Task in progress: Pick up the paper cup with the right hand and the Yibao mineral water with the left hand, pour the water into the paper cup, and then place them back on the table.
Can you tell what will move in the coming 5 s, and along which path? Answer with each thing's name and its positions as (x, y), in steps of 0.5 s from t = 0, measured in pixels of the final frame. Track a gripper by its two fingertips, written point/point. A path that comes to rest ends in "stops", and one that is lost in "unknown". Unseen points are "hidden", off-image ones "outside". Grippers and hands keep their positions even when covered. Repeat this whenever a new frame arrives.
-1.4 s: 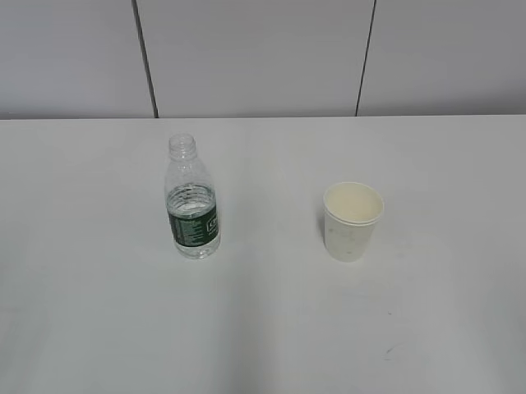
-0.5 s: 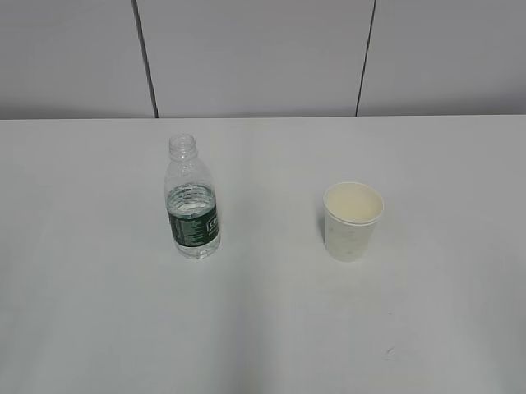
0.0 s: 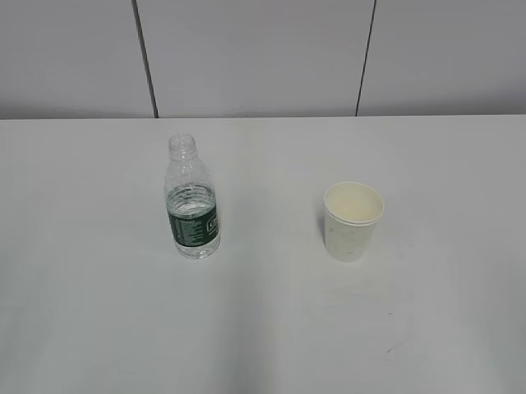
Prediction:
robot's left gripper: outside outside outside outside outside outside outside (44, 195)/(83, 207) (71, 239)/(105, 251) (78, 237)/(112, 250) (109, 227)/(139, 241)
robot's right gripper: outside outside outside outside outside (501, 211)/outside (462, 208)/(514, 183) (447, 225)/(495, 206) (416, 235)/(459, 213) (390, 278)/(426, 257) (368, 255)/(401, 234)

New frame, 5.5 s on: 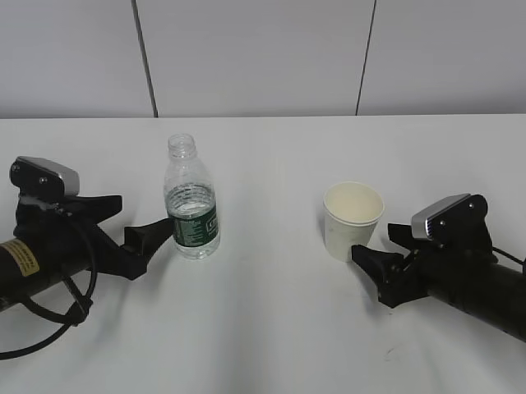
clear water bottle with green label: (192, 201) (192, 201) (191, 200) (187, 198) (187, 198) (187, 198) (187, 197) (187, 197) (183, 188) (183, 158) (188, 134)
white paper cup: (352, 222) (352, 222) (352, 222) (352, 221) (351, 220) (347, 218) (345, 217) (343, 213) (328, 212) (292, 215) (269, 209)
robot's left gripper: (129, 207)/(164, 225) (166, 206)/(196, 227) (183, 198)/(211, 217) (187, 200)/(208, 214) (187, 200)/(207, 214) (187, 200)/(208, 214) (187, 200)/(208, 214) (187, 200)/(206, 213) (185, 193)/(204, 209) (181, 147)/(201, 166) (189, 118)/(208, 140)
robot's right gripper: (359, 252)/(391, 234) (358, 252)/(390, 234) (358, 252)/(390, 233) (351, 250)/(382, 231) (340, 234)/(371, 214) (330, 233)/(359, 212) (330, 230)/(355, 212) (329, 232)/(351, 214) (316, 231)/(336, 210) (283, 229)/(297, 203) (259, 223)/(272, 198)

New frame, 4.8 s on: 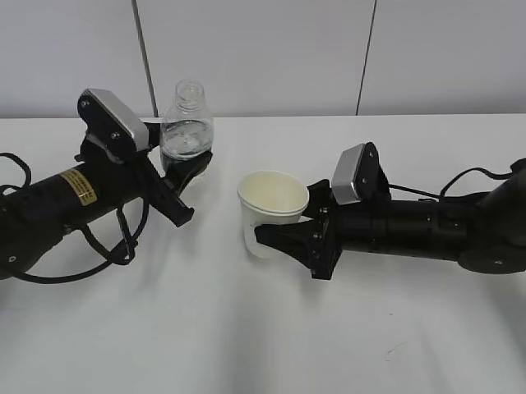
clear water bottle with green label: (187, 137) (189, 130) (192, 128) (195, 131) (197, 134) stops
white paper cup: (271, 213) (267, 204) (260, 205) (253, 212) (246, 221) (244, 232) (248, 237) (249, 244) (249, 250) stops
robot's left gripper: (186, 132)/(206, 153) (190, 115)/(207, 140) (192, 113)/(205, 141) (193, 113)/(204, 141) (194, 114)/(203, 141) (196, 114)/(201, 140) stops
robot's right gripper: (263, 229)/(276, 203) (259, 224)/(272, 199) (252, 224)/(265, 199) (242, 234)/(253, 207) (242, 239)/(252, 212) (242, 249)/(250, 220) (247, 254)/(255, 225) (249, 268)/(254, 236) stops

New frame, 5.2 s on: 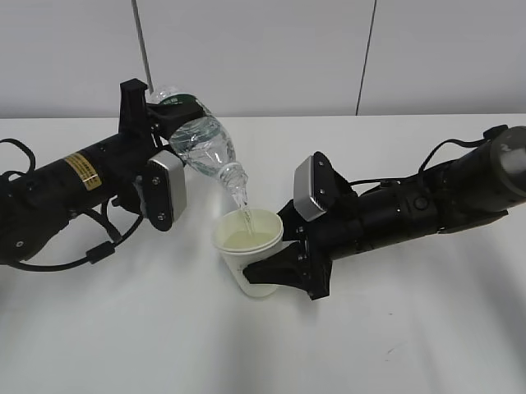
clear water bottle with green label: (197, 135) (198, 135) (182, 113) (162, 129) (182, 165) (212, 204) (220, 207) stops
white paper cup: (250, 251) (249, 245) (248, 240) (260, 225) (317, 196) (353, 182) (360, 180) (361, 181) (358, 188) stops
robot's left gripper: (199, 114)/(200, 136) (197, 112)/(201, 136) (183, 110)/(201, 128) (167, 133)/(182, 143) (189, 169)/(199, 183) (219, 215)/(227, 231) (228, 211)/(239, 228) (225, 208)/(242, 236) (199, 208)/(215, 235) (194, 211)/(209, 238) (153, 208)/(171, 232)
robot's right gripper: (251, 271)/(255, 239) (249, 264)/(255, 234) (249, 261)/(254, 229) (257, 240)/(267, 213) (303, 209)/(324, 188) (342, 193)/(371, 178) (343, 193)/(372, 178) (348, 190)/(377, 177) (343, 196)/(371, 183) (338, 201)/(375, 185) (372, 227)/(414, 215)

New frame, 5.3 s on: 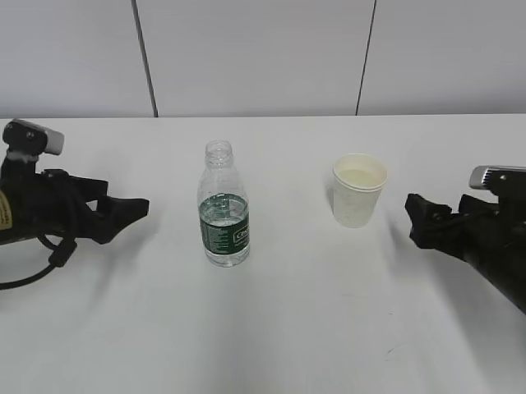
robot's left gripper: (113, 190)/(140, 204) (58, 156)/(95, 163) (60, 157)/(95, 162) (81, 149)/(112, 152) (82, 149)/(112, 152) (83, 149)/(113, 152) (82, 149)/(112, 152) (81, 149)/(111, 151) (80, 149)/(111, 151) (81, 145)/(112, 148) (35, 100)/(74, 106)
robot's right gripper: (412, 204)/(461, 206) (450, 180)/(499, 192) (456, 165)/(508, 169) (501, 153)/outside (516, 168)/outside outside outside outside stops

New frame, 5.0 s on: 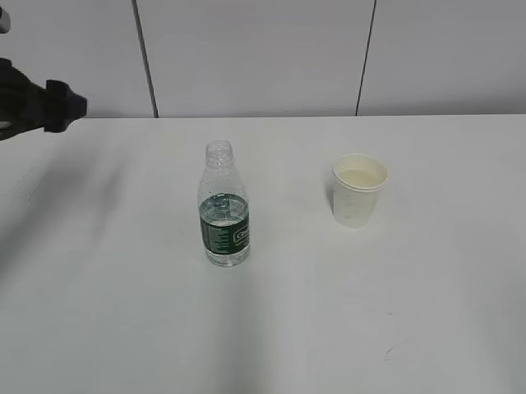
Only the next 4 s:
robot's left gripper: (35, 100)/(74, 106) outside/(22, 201) outside outside stops

